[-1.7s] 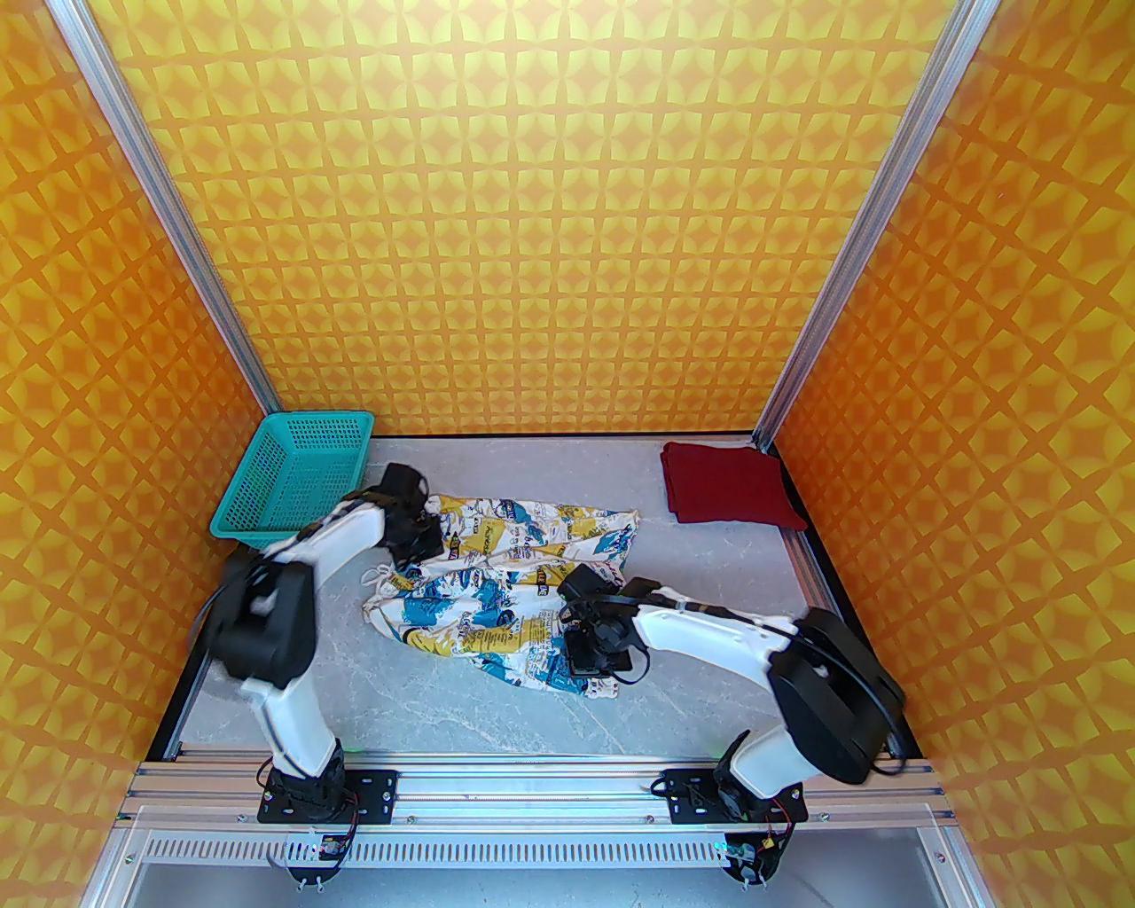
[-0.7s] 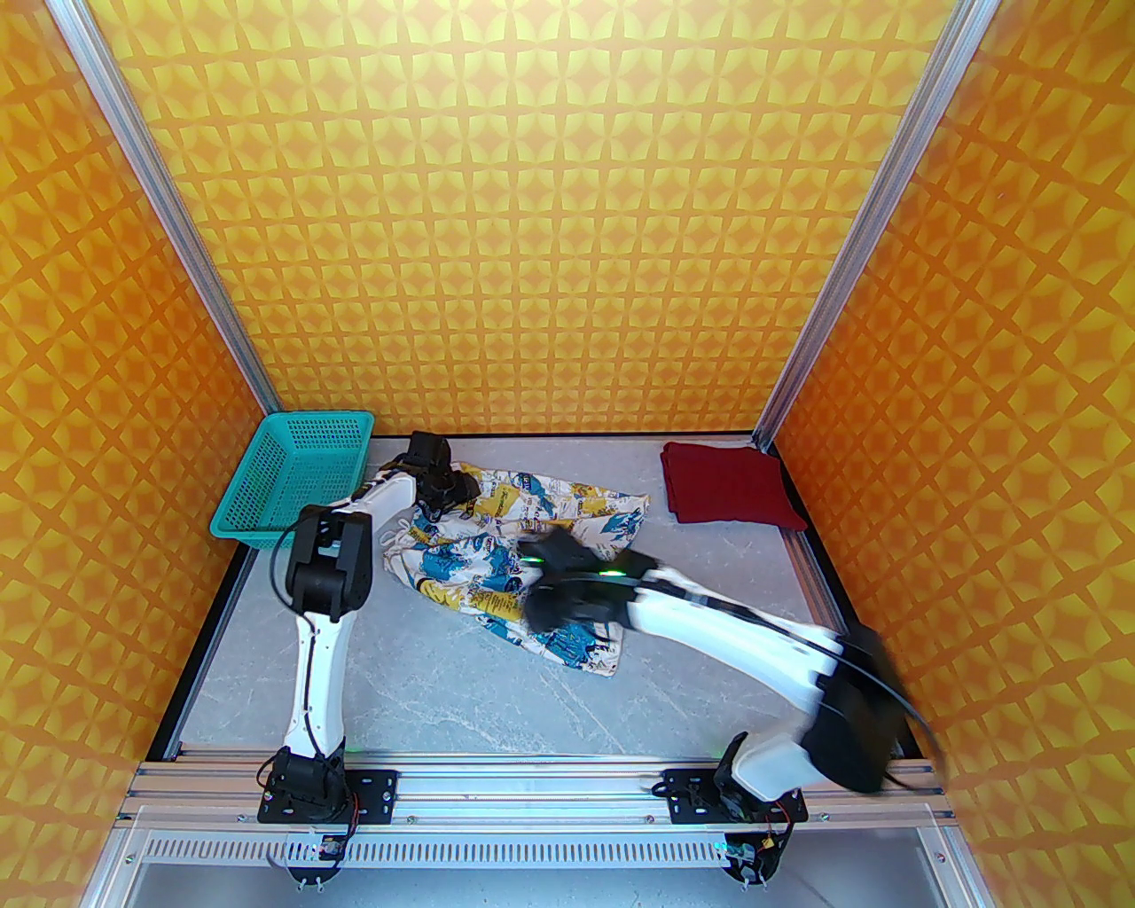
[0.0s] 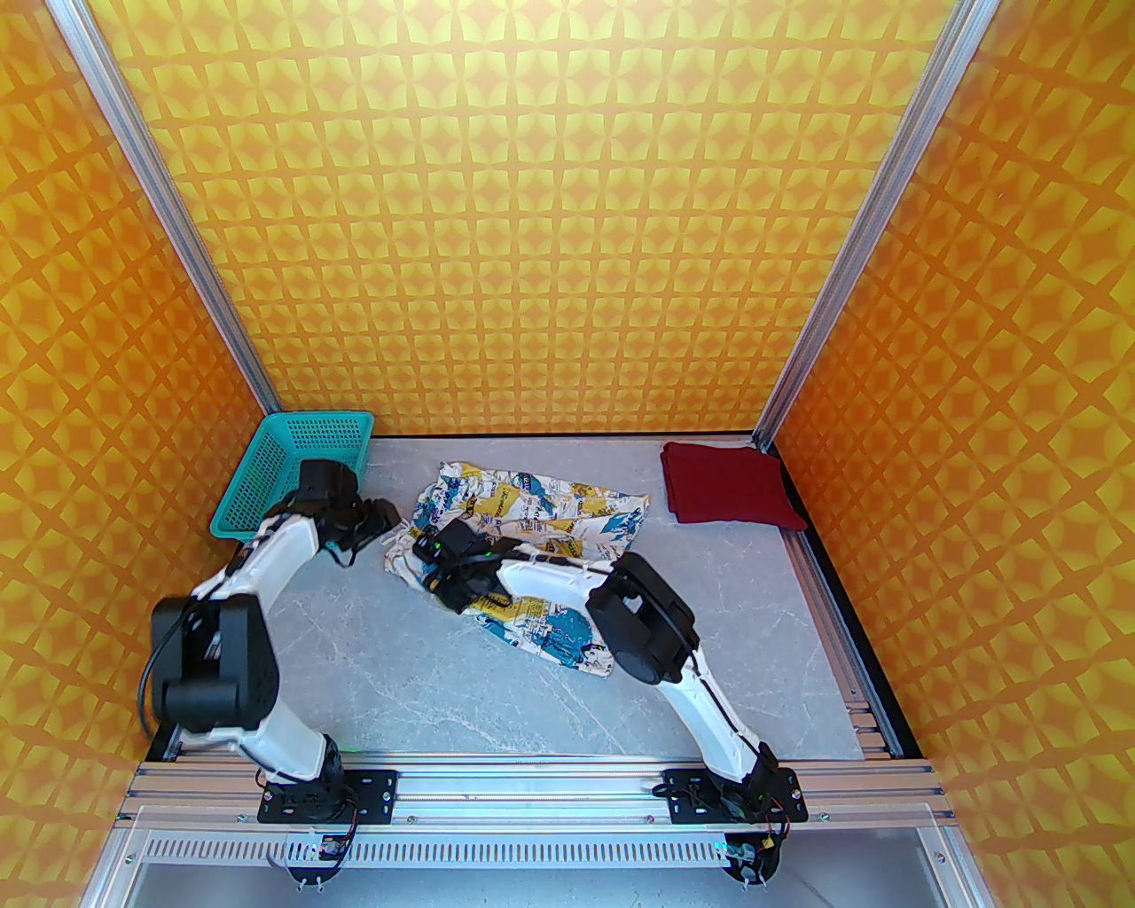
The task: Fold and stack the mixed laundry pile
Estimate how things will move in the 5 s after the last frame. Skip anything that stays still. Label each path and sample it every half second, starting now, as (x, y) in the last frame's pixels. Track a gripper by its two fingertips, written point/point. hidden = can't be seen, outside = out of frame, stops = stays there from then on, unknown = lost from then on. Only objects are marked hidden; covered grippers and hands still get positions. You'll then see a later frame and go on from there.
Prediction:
white, yellow and blue patterned shorts: (523, 559) (530, 558) (536, 557) (543, 557) (537, 566) (532, 575) (531, 574) (531, 573) (530, 573) (530, 580) (530, 583)
left gripper: (394, 509)/(401, 521) (411, 511)/(416, 522) (428, 513)/(431, 523) (445, 514)/(447, 523) (430, 561)/(433, 570) (415, 608)/(419, 617) (426, 577)/(427, 585) (437, 546)/(436, 553) (449, 514)/(445, 521) (453, 510)/(449, 518) (453, 499)/(448, 509)
right gripper: (431, 585)/(445, 603) (453, 570)/(464, 586) (475, 556)/(483, 570) (497, 541)/(502, 553) (523, 565)/(529, 578) (550, 589)/(557, 603) (508, 606)/(515, 618) (466, 624)/(473, 634) (424, 642)/(431, 649) (421, 678)/(428, 683) (482, 640)/(493, 656)

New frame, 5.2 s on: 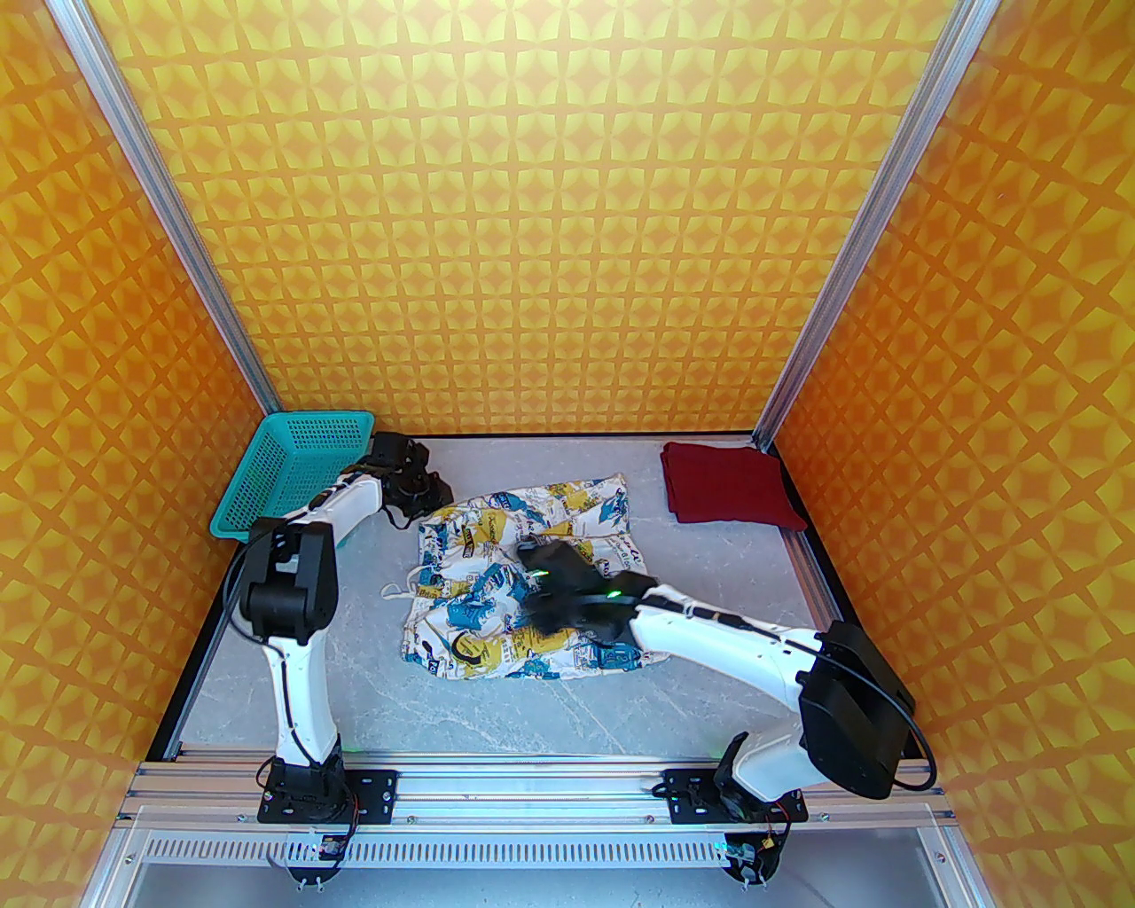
white, yellow and blue patterned shorts: (530, 583) (531, 585) (532, 586) (532, 587) (532, 587) (532, 587) (533, 585) (535, 569) (531, 537) (525, 528) (521, 527)
left gripper: (452, 493)/(447, 504) (445, 514)/(444, 528) (438, 535)/(441, 553) (431, 563)/(437, 585) (424, 620)/(435, 646) (427, 632)/(436, 657) (431, 644)/(432, 652) (420, 603)/(421, 610) (411, 535)/(413, 542) (420, 504)/(421, 511) (426, 475)/(431, 491)
right gripper: (521, 608)/(536, 631) (568, 625)/(585, 653) (615, 641)/(634, 674) (652, 654)/(674, 692) (646, 654)/(672, 696) (646, 655)/(670, 693) (649, 654)/(661, 671) (655, 621)/(658, 629) (651, 537)/(654, 544) (624, 489)/(628, 496) (603, 465)/(615, 482)

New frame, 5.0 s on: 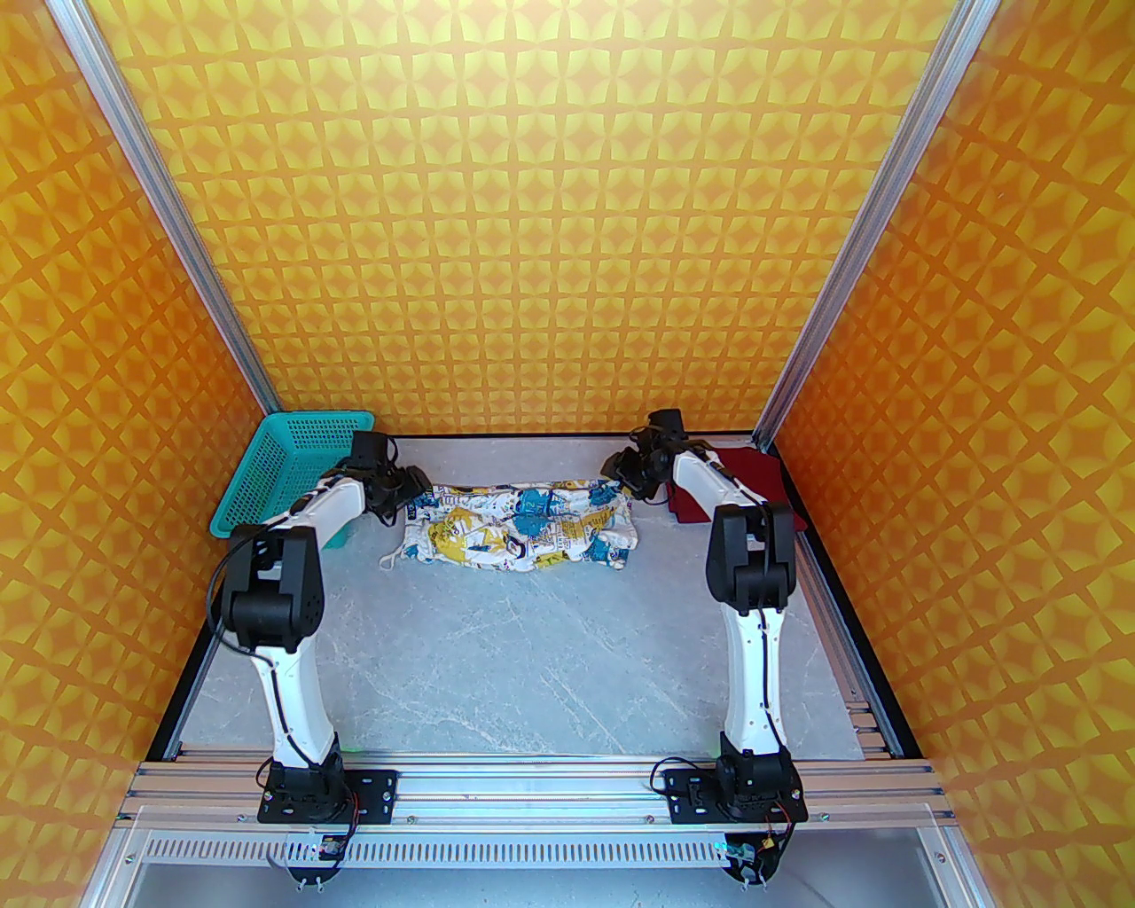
left gripper: (426, 475)/(431, 491) (481, 491)/(482, 505) (470, 491)/(470, 502) (455, 491)/(456, 504) (440, 491)/(443, 505) (426, 491)/(429, 507) (415, 511)/(419, 523) (405, 530)/(408, 538) (425, 543)/(430, 553) (442, 553)/(445, 563) (447, 551)/(448, 559)
right gripper: (603, 465)/(615, 482) (559, 482)/(569, 498) (610, 493)/(614, 505) (567, 511)/(574, 525) (524, 530)/(534, 546) (481, 548)/(495, 566) (464, 560)/(479, 577) (448, 572)/(463, 588) (457, 577)/(472, 595) (459, 576)/(473, 592) (464, 569)/(478, 585)

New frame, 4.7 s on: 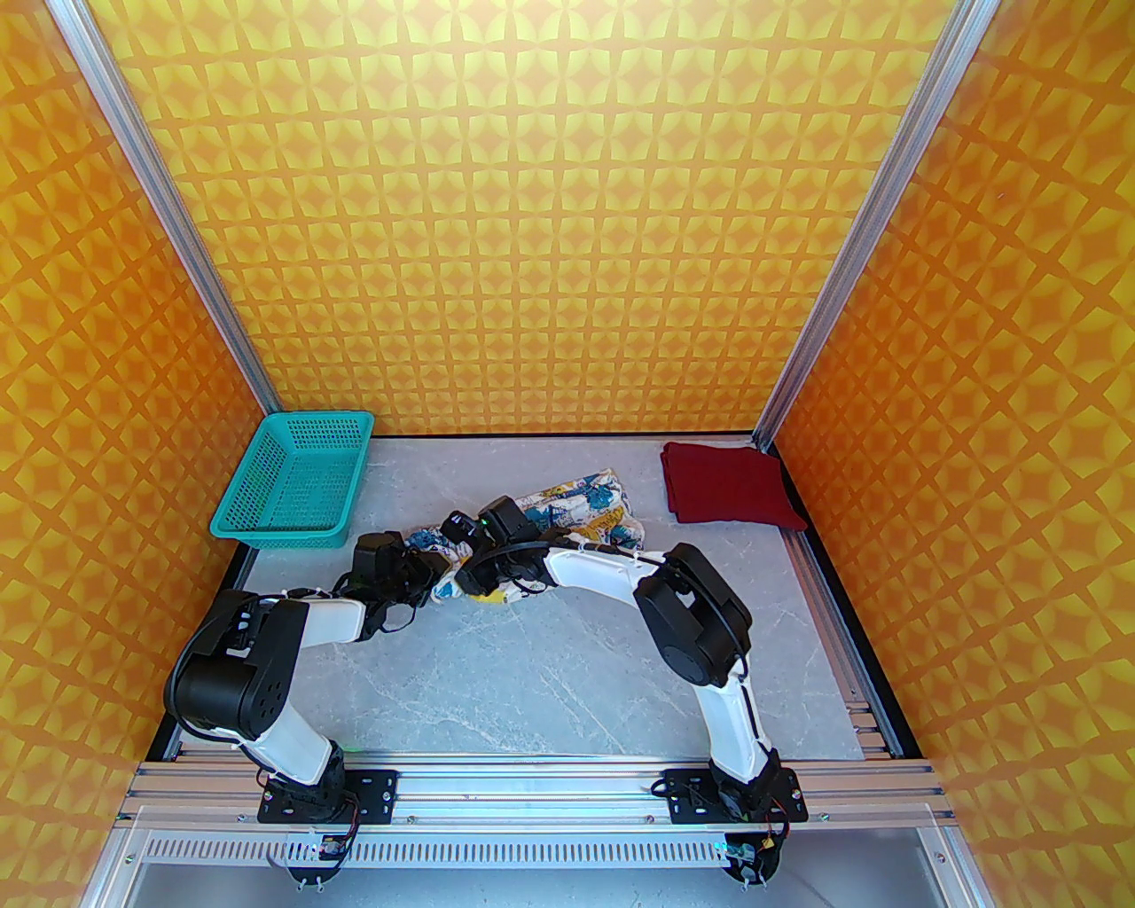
white, yellow and blue patterned shorts: (525, 537) (517, 544) (510, 552) (502, 559) (505, 562) (508, 565) (518, 565) (530, 564) (541, 565) (550, 566) (557, 567)
left gripper: (445, 560)/(447, 567) (447, 545)/(448, 553) (450, 530)/(449, 538) (452, 514)/(450, 523) (460, 518)/(458, 527) (468, 522)/(465, 531) (486, 523)/(482, 531) (506, 522)/(501, 531) (536, 529)/(530, 540) (582, 550)/(575, 563) (608, 563)/(600, 580)
right gripper: (458, 576)/(472, 592) (468, 563)/(482, 580) (479, 550)/(493, 567) (490, 537)/(504, 555) (490, 547)/(505, 564) (491, 557)/(507, 573) (526, 572)/(539, 588) (568, 589)/(579, 604) (605, 598)/(616, 616) (631, 594)/(649, 620) (644, 586)/(666, 618)

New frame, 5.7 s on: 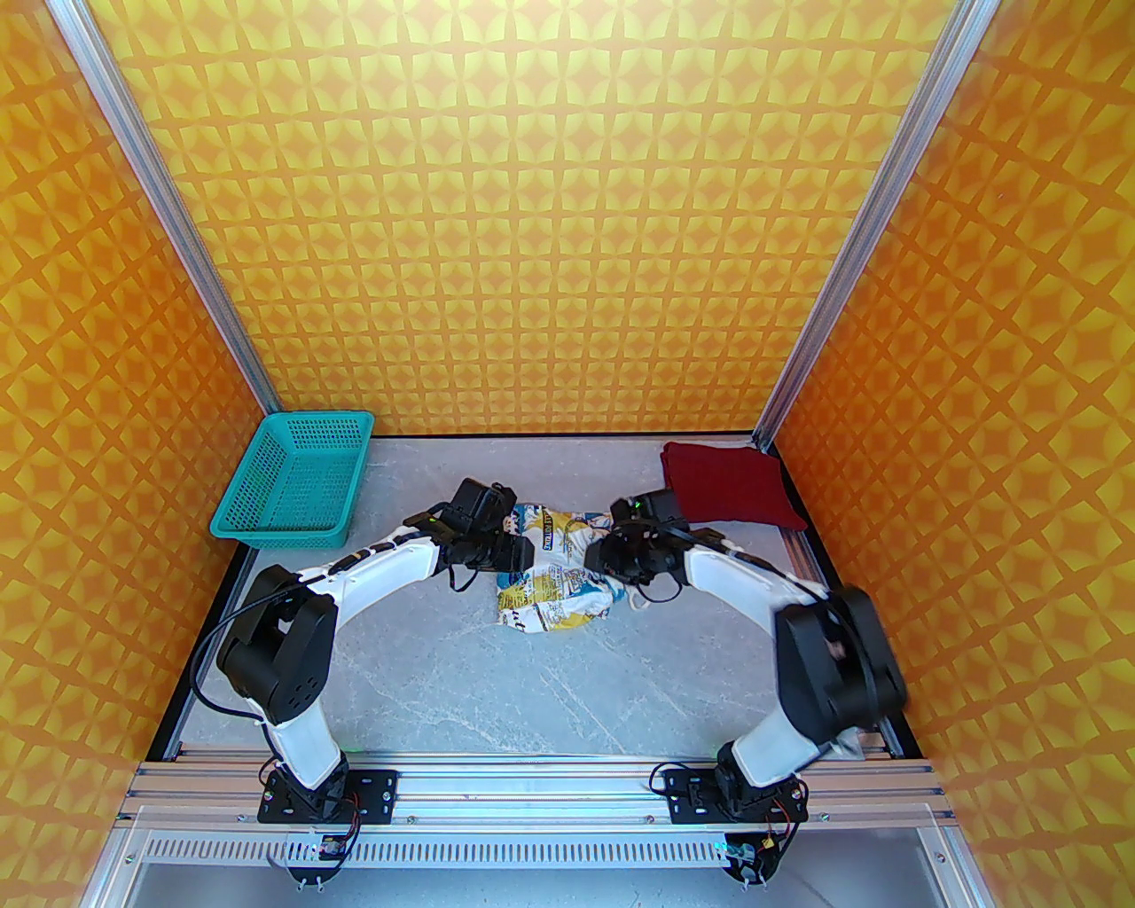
white, yellow and blue patterned shorts: (560, 567) (564, 569) (567, 568) (575, 571) (561, 564) (552, 561) (543, 564) (574, 536) (677, 496) (712, 496) (715, 495)
left gripper: (530, 544)/(528, 569) (590, 607)/(579, 625) (603, 631)/(597, 642) (603, 617)/(596, 626) (591, 606)/(584, 615) (582, 601)/(575, 610) (575, 607)/(567, 616) (544, 573)/(530, 596) (509, 565)/(494, 595) (487, 558)/(474, 588) (448, 546)/(438, 578)
right gripper: (587, 553)/(599, 573) (616, 545)/(641, 581) (666, 533)/(689, 578) (661, 541)/(685, 587) (633, 543)/(655, 600) (606, 541)/(625, 605) (589, 548)/(599, 576) (608, 512)/(614, 522) (694, 465)/(700, 474) (727, 475)/(735, 495) (713, 501)/(717, 530)

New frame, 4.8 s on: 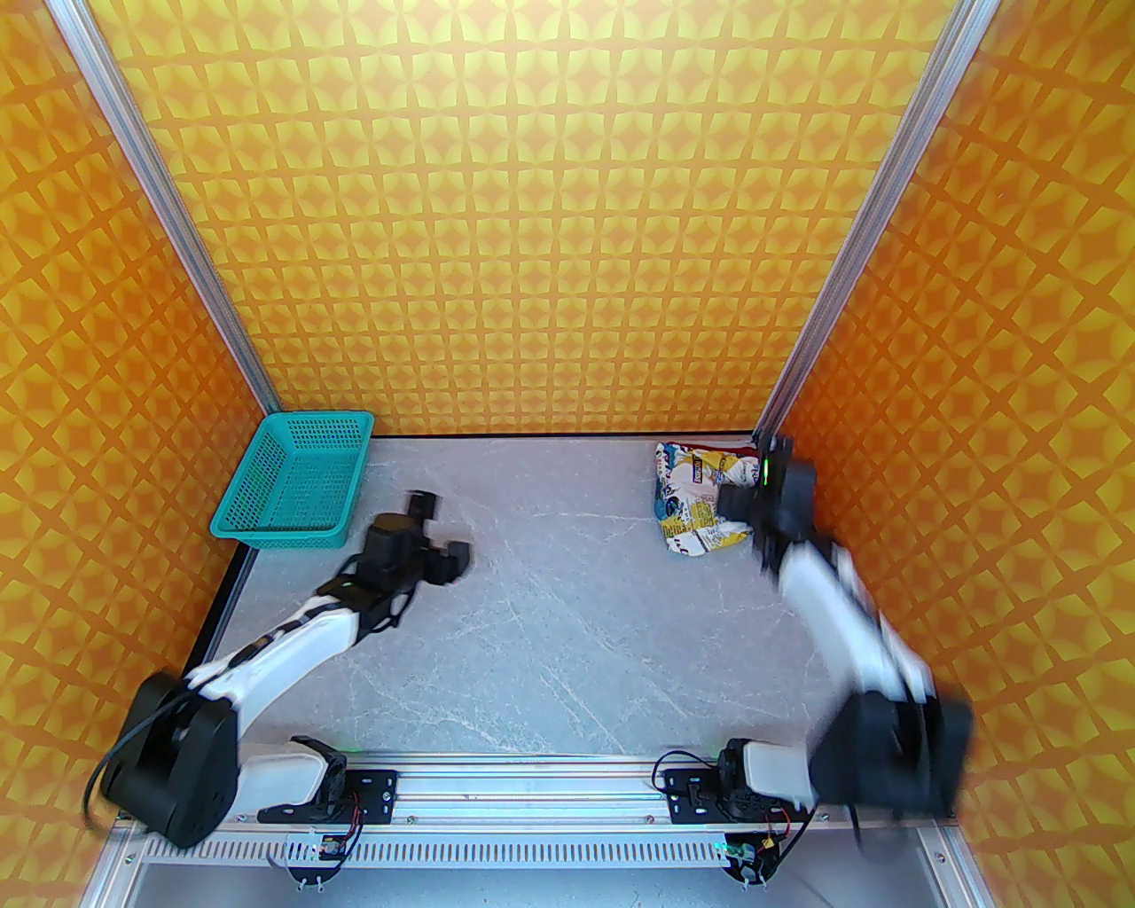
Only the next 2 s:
left gripper: (466, 546)/(456, 576) (421, 546)/(411, 579) (384, 548)/(375, 583) stops
right gripper: (722, 488)/(725, 514) (699, 522)/(706, 553) (682, 549)/(690, 583) (664, 548)/(673, 583) (652, 546)/(661, 582)

